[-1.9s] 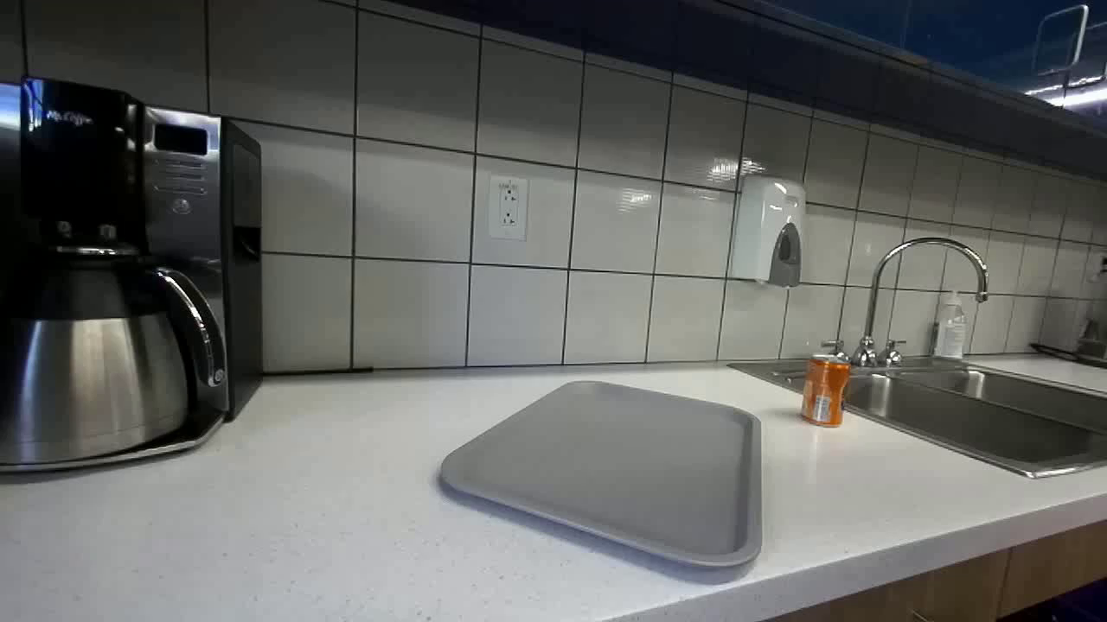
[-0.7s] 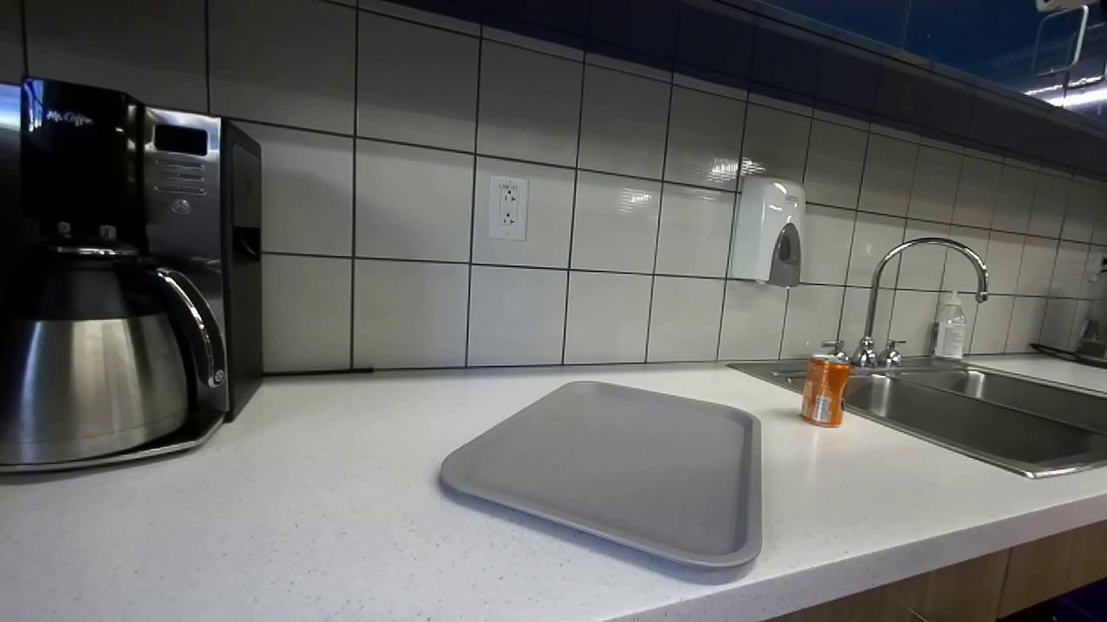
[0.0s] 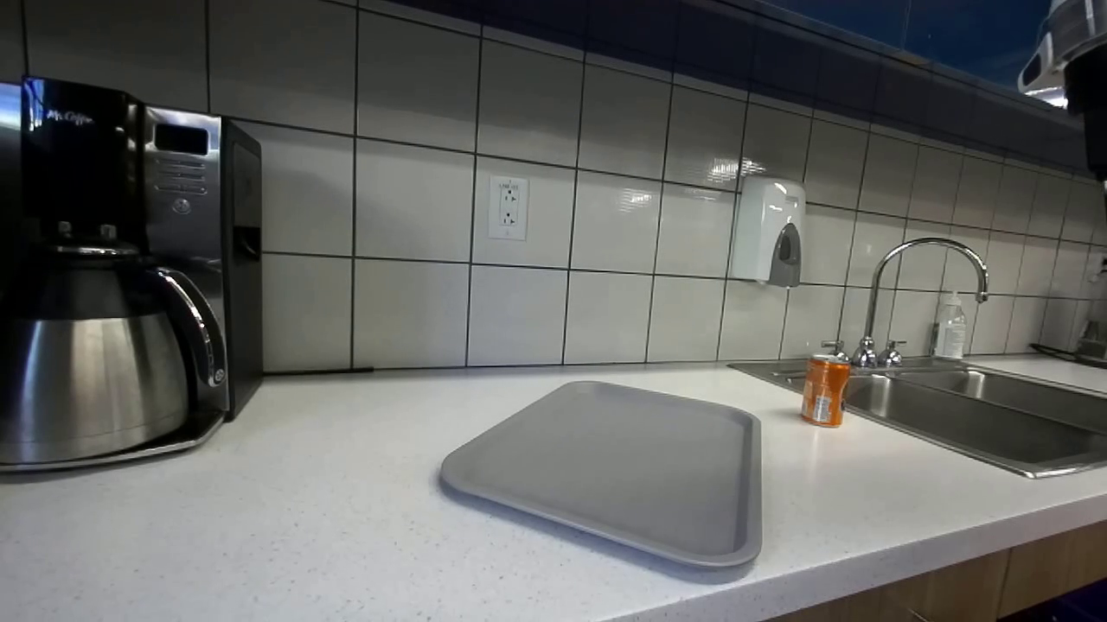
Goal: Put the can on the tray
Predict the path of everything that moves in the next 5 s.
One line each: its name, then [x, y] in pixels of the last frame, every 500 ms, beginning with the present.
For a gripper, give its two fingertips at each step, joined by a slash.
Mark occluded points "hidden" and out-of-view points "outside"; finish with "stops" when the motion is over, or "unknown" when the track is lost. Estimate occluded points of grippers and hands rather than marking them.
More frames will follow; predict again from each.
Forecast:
gripper: outside [1078, 279]/[1045, 280] [1010, 304]/[971, 309] [960, 327]/[918, 332] [922, 344]/[879, 351] [899, 354]/[856, 361] [890, 357]/[847, 365] [884, 362]/[840, 369] [870, 363]/[827, 370] [863, 363]/[820, 370] [858, 362]/[815, 369]

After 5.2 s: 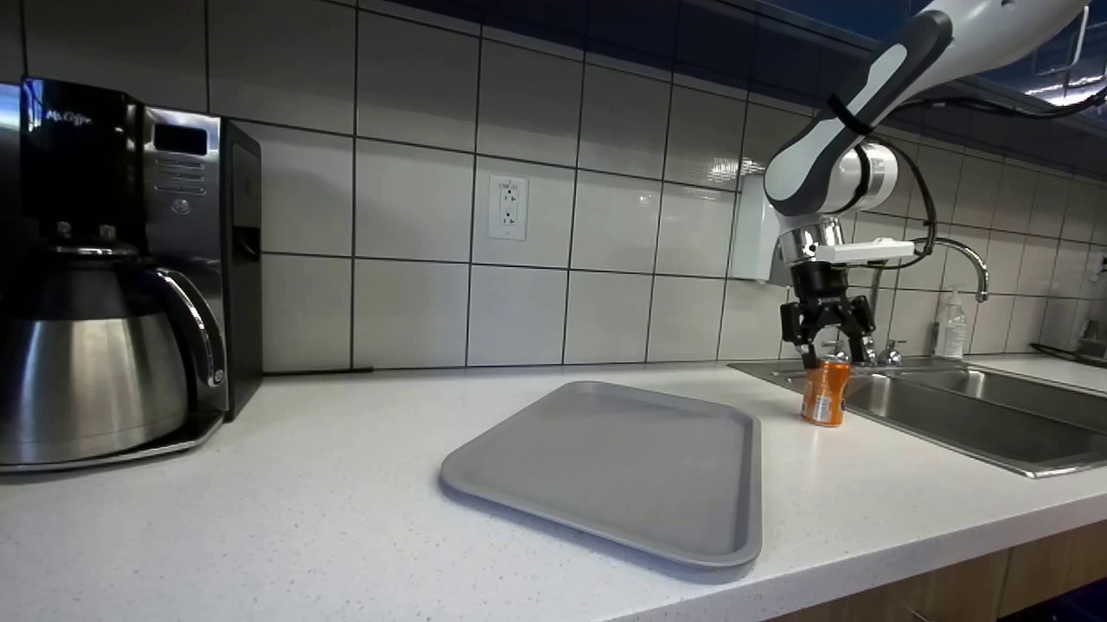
orange soda can: [825, 390] [825, 390] [825, 390] [825, 390] [825, 390] [825, 390] [821, 386] [817, 380] [796, 380] [762, 382] [740, 399]
gripper: [858, 362]/[816, 369] [858, 363]/[816, 370] [852, 369]/[812, 376] [844, 378]/[808, 386] [843, 381]/[808, 389] [844, 383]/[810, 390] [840, 387]/[817, 393] [831, 379]/[808, 385] [810, 380]/[788, 385] [774, 376]/[752, 384] [751, 391]/[729, 401]

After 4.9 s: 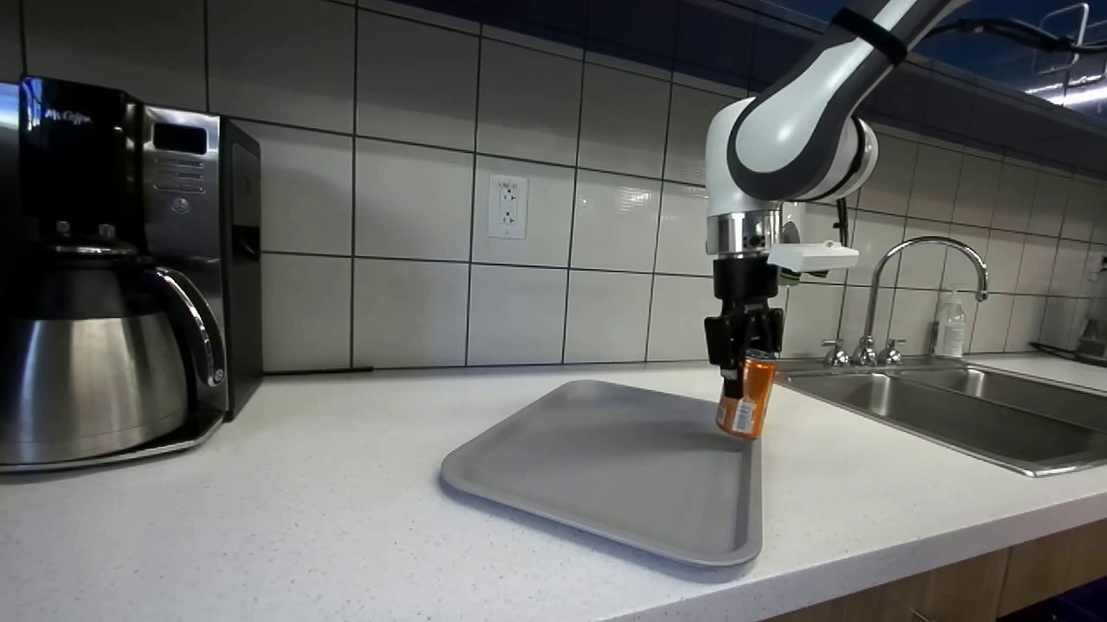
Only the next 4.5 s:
orange soda can: [745, 396] [726, 406] [714, 411] stops
gripper: [758, 388]/[736, 398] [736, 398]/[715, 410] [727, 404]/[704, 417] [728, 399]/[695, 419] [724, 385]/[689, 403] [717, 355]/[682, 370] [729, 331]/[693, 344] [772, 315]/[733, 325] [823, 312]/[782, 321] [854, 328]/[808, 334]

